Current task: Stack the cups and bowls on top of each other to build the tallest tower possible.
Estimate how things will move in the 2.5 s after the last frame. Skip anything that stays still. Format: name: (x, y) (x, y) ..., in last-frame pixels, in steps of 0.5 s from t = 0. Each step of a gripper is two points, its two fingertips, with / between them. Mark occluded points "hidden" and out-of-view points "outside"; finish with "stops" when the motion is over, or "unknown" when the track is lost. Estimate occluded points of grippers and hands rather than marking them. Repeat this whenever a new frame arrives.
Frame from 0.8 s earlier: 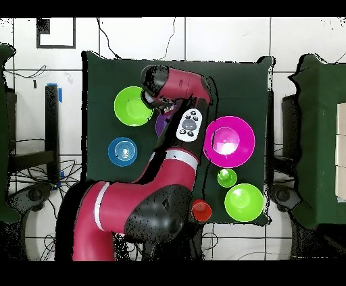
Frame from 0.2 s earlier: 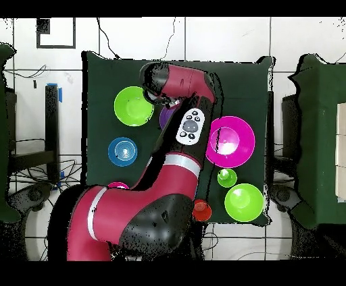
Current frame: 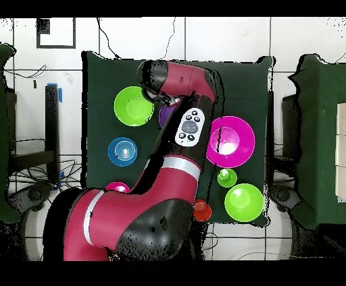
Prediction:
purple bowl: (180, 117) (181, 110) (180, 104) (190, 109) (203, 122) (209, 131)
robot gripper: (171, 103)/(175, 107) (171, 94)/(175, 98) (170, 87)/(174, 92) (181, 91)/(185, 96) (196, 104)/(200, 109) (203, 113)/(206, 118)

